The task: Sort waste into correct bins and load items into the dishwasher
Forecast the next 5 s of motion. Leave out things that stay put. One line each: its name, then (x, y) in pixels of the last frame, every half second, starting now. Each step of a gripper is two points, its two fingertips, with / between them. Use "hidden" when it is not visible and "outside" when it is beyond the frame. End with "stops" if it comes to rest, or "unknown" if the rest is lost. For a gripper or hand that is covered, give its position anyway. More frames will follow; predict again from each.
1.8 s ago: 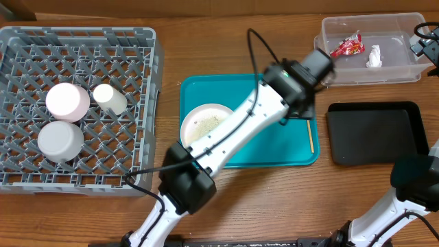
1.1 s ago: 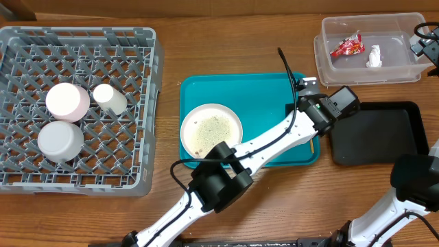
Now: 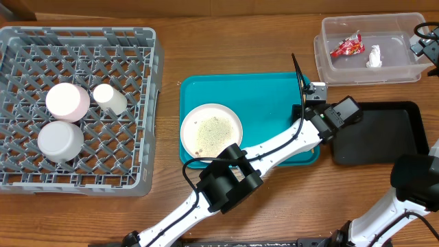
wooden chopstick: (307, 117) (307, 117) (303, 118) (289, 115) (238, 97) (176, 79) (136, 71) (139, 78) (140, 88) stops
robot's left gripper: (295, 109)/(311, 109) (296, 109)/(312, 109) (297, 112)/(305, 112) (294, 115)/(294, 115) (266, 88)/(266, 88) (170, 70)/(170, 70) (135, 60)/(135, 60) (143, 74)/(143, 74) (127, 76)/(158, 74) (83, 66)/(114, 48) (16, 88)/(47, 59)

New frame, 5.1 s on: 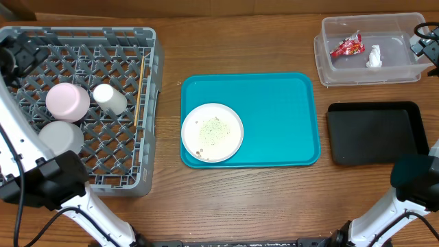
pale pink plate: (212, 133) (212, 133) (212, 133) (212, 133) (211, 133) (210, 134) (210, 134) (210, 134) (227, 131) (244, 129) (250, 128)
rice and food scraps: (214, 133) (214, 133) (214, 133) (214, 133) (213, 134) (212, 134) (212, 134) (212, 134) (228, 132) (245, 130) (251, 129)
robot's right gripper: (421, 57)/outside (411, 54)/outside (295, 58)/(327, 69) (236, 110)/(267, 106) (243, 124)/(257, 124) (245, 129)/(262, 131) (235, 122)/(251, 123) (238, 130)/(248, 131) (248, 130)/(256, 130) (284, 122)/(291, 123) (219, 116)/(235, 112)

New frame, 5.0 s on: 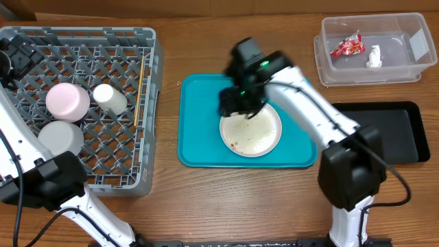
pale pink plate: (250, 128) (250, 128) (250, 128) (247, 130) (251, 130) (279, 122) (300, 113) (333, 104) (359, 108) (369, 112) (378, 112)
rice and food scraps: (251, 129) (251, 129) (251, 129) (247, 132) (251, 132) (279, 123) (300, 115) (331, 108) (356, 118) (372, 130) (377, 136)
robot's right gripper: (219, 116)/(235, 112) (215, 132)/(226, 129) (222, 139)/(229, 137) (218, 145)/(223, 143) (224, 141)/(224, 140) (252, 128)/(252, 128) (269, 121)/(269, 121) (298, 94)/(298, 94) (342, 87)/(342, 88) (361, 87)/(361, 87) (383, 80)/(383, 81)

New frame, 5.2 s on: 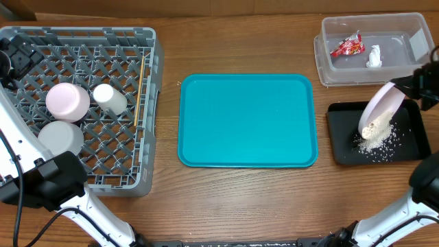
pale pink plate: (382, 110) (391, 111) (395, 111) (398, 112) (401, 112) (341, 101) (271, 93) (236, 110) (221, 123) stops
robot's left gripper: (5, 93)/(36, 63) (5, 93)/(36, 63) (5, 93)/(36, 63) (5, 93)/(36, 63) (5, 93)/(36, 63) (5, 93)/(36, 63) (5, 93)/(36, 63) (5, 93)/(36, 63) (5, 93)/(36, 63) (5, 85)/(32, 53) (119, 70)/(140, 47)
robot's right gripper: (392, 82)/(392, 83) (408, 83)/(408, 83) (423, 89)/(423, 89) (422, 91)/(422, 91) (417, 89)/(417, 89) (361, 71)/(361, 71) (254, 82)/(254, 82) (202, 113)/(210, 113) (214, 102)/(248, 105) (324, 62)/(353, 84) (350, 62)/(377, 87)

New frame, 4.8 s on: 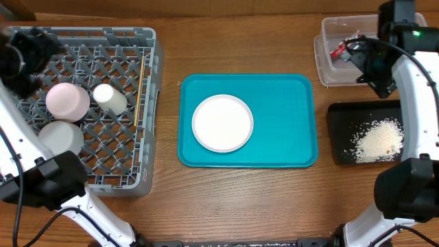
pale pink plate: (222, 123) (222, 123) (222, 123) (222, 123) (222, 113) (221, 100) (175, 72) (145, 58) (144, 64) (128, 71) (122, 75)
robot's left gripper: (53, 79)/(74, 47) (194, 95)/(227, 88) (259, 107)/(287, 115) (244, 120)/(264, 123) (245, 133)/(257, 136) (250, 113)/(251, 113) (187, 45)/(187, 45) (152, 51)/(152, 51) (147, 53)/(148, 53) (138, 69)/(151, 51) (101, 79)/(126, 62)

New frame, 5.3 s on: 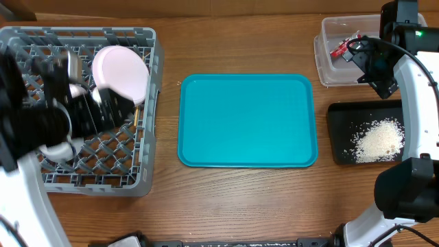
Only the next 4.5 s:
robot's left gripper: (99, 120)/(133, 107) (125, 186)/(156, 167) (113, 193)/(147, 171) (131, 159)/(165, 167) (151, 135)/(178, 154) (149, 136)/(180, 140) (139, 144)/(171, 147) (127, 147)/(161, 146) stops

